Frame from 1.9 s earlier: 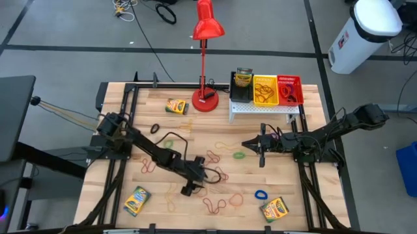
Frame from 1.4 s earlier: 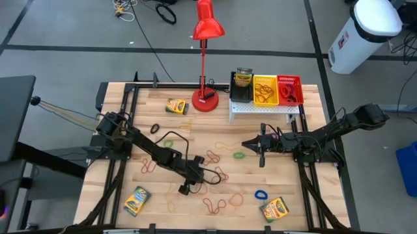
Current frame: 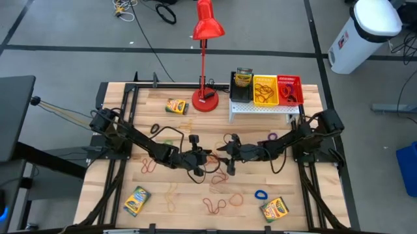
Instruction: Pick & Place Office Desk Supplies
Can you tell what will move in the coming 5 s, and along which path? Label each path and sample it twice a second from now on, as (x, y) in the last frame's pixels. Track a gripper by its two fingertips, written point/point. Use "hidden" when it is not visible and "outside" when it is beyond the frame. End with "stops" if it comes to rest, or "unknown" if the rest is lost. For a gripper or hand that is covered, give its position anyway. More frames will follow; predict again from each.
orange rubber band: (214, 162) (216, 157) (218, 152) (253, 115) (266, 93) stops
robot's left gripper: (211, 150)/(211, 151) (210, 149)/(211, 151) (203, 154)/(202, 162) (188, 143)/(188, 147) (187, 140)/(187, 143) stops
robot's right gripper: (215, 158)/(217, 149) (213, 152)/(213, 152) (218, 147)/(218, 147) (247, 114)/(247, 114) (268, 84)/(268, 83) (266, 85)/(269, 83) (266, 93)/(270, 90) (251, 144)/(251, 144) (242, 158)/(242, 156) (238, 160)/(239, 152) (238, 158)/(238, 154)

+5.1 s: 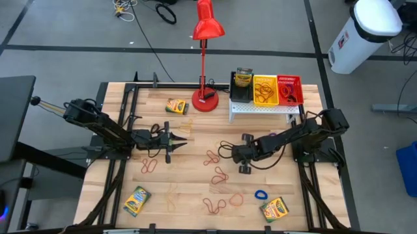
robot's left gripper: (187, 140)/(187, 143) (187, 140)/(187, 143) (187, 140)/(187, 143) (187, 140)/(187, 143) (187, 140)/(187, 143) (187, 140)/(187, 143) (187, 141)/(187, 144) (189, 140)/(189, 143) (193, 160)/(193, 160) (167, 168)/(168, 172) (165, 182)/(165, 186)
robot's right gripper: (238, 156)/(238, 154) (251, 133)/(251, 133) (284, 93)/(285, 93) (288, 83)/(289, 83) (286, 84)/(290, 82) (287, 84)/(293, 81) (282, 96)/(283, 96) (246, 124)/(246, 124) (245, 146)/(245, 146) stops

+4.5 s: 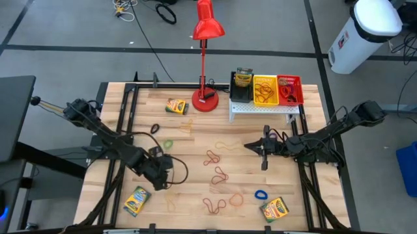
yellow rubber band: (171, 198) (171, 198) (171, 198) (171, 198) (171, 198) (171, 196) (189, 181) (207, 159) (216, 144) stops
robot's left gripper: (167, 168)/(168, 172) (165, 182)/(165, 186) (167, 188)/(168, 193) (166, 188)/(167, 192) (166, 191)/(167, 195) (170, 185)/(170, 185) (188, 159)/(188, 160) (214, 151)/(214, 152) (219, 141)/(219, 141) stops
robot's right gripper: (244, 146)/(244, 145) (244, 146)/(244, 145) (244, 146)/(244, 145) (244, 146)/(244, 145) (244, 146)/(244, 145) (244, 146)/(244, 145) (244, 145)/(244, 144) (234, 147)/(235, 145) (223, 149)/(227, 140) (217, 153)/(221, 140) (215, 143)/(218, 136)

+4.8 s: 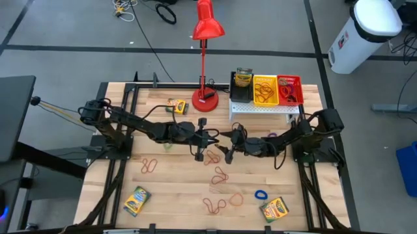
yellow rubber band: (217, 144) (216, 144) (224, 136) (248, 108) (265, 86) (266, 86) (266, 89) (264, 91) stops
robot's left gripper: (219, 141)/(219, 141) (217, 141)/(217, 142) (214, 143)/(212, 150) (210, 133)/(210, 135) (199, 121)/(199, 124) (195, 121)/(195, 123) (195, 120)/(195, 123) (195, 120)/(195, 123) (196, 125)/(196, 126) (188, 130)/(188, 131) (175, 140)/(177, 144)
robot's right gripper: (215, 145)/(220, 134) (216, 142)/(216, 141) (219, 139)/(219, 139) (252, 102)/(252, 102) (264, 82)/(264, 82) (263, 84)/(269, 82) (260, 87)/(269, 83) (261, 89)/(274, 83) (249, 103)/(250, 101) (241, 140)/(241, 140) (247, 148)/(247, 148)

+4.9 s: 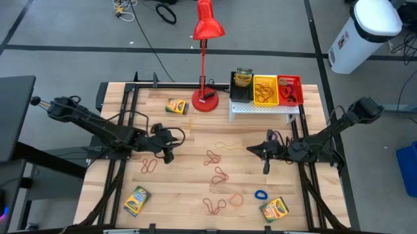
black hair tie: (155, 129) hidden hidden hidden hidden hidden hidden hidden hidden hidden (194, 125)
robot's left gripper: (178, 140)/(179, 144) (168, 132)/(171, 137) (155, 129)/(159, 134) (154, 126)/(158, 132) (152, 127)/(156, 133) (160, 129)/(160, 129) (182, 128)/(182, 128) (162, 117)/(165, 121) (157, 121)/(160, 124) (169, 120)/(170, 120) (190, 126)/(190, 126)

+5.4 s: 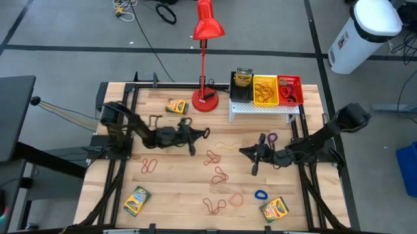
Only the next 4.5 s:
black hair tie: (207, 133) (213, 139) (217, 143) (217, 144) (241, 128) (289, 93) (304, 86) (304, 85) (301, 83) (289, 84)
robot's left gripper: (205, 132)/(205, 133) (214, 139)/(214, 139) (216, 141)/(216, 142) (217, 144)/(217, 145) (208, 150)/(209, 158) (200, 143)/(200, 148) stops
robot's right gripper: (239, 151)/(239, 149) (226, 144)/(231, 138) (218, 148)/(222, 140) (219, 142)/(220, 141) (228, 137)/(228, 136) (294, 89)/(295, 89) (310, 83)/(311, 82) (307, 83)/(308, 83) (305, 79)/(305, 79) (288, 80)/(289, 80)

